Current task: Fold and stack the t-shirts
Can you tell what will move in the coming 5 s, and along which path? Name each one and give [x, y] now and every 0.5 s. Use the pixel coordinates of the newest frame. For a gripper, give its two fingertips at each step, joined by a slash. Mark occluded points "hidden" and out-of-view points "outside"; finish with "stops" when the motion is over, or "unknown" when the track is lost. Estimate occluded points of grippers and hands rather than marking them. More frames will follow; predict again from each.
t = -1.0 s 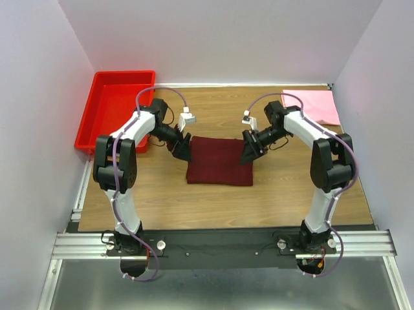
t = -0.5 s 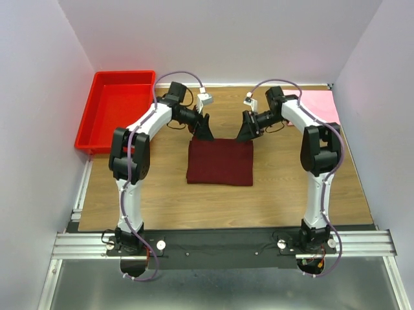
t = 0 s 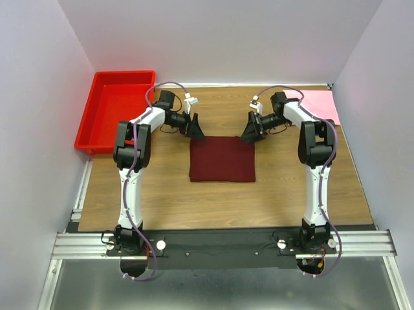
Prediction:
folded maroon t-shirt: [223, 159] [224, 158] [224, 158] [224, 158] [224, 157] [223, 156] [224, 155] [226, 155] [239, 145] [262, 120] [272, 108]
robot's left gripper: [199, 134]/[205, 138] [199, 109]/[207, 126] [242, 166]/[241, 179] [253, 176]/[252, 185] [253, 173]/[253, 173] [259, 168]/[259, 168] [260, 162]/[260, 162] [259, 153]/[259, 153] [241, 142]/[244, 161] [227, 156]/[231, 174] [225, 157]/[230, 176]
robot's right gripper: [240, 140]/[246, 142] [249, 125]/[258, 124] [264, 153]/[277, 159] [264, 157]/[277, 166] [260, 161]/[271, 173] [254, 153]/[261, 166] [246, 144]/[250, 157] [242, 138]/[244, 144] [250, 131]/[250, 131] [273, 101]/[273, 101] [283, 80]/[283, 80]

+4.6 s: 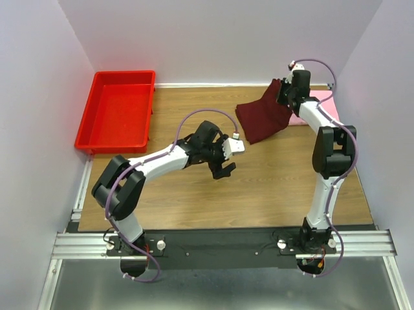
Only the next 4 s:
folded maroon t-shirt: [267, 115] [274, 106] [281, 99] [290, 97] [301, 96] [307, 105] [310, 109] stops
robot's left gripper: [226, 156]/[230, 175] [225, 158]/[230, 176] [225, 157]/[230, 175] [225, 157]/[231, 175] [225, 157]/[231, 175] [224, 158]/[229, 176] [212, 140]/[221, 156] [172, 108]/[187, 120] [158, 135]/[175, 145]
robot's right gripper: [276, 96]/[276, 96] [285, 77]/[285, 77] [290, 79]/[290, 79] [298, 77]/[298, 77] [309, 76]/[309, 76] [313, 87]/[328, 85] [320, 81]/[341, 79] [308, 94]/[329, 94] [295, 143]/[314, 141]

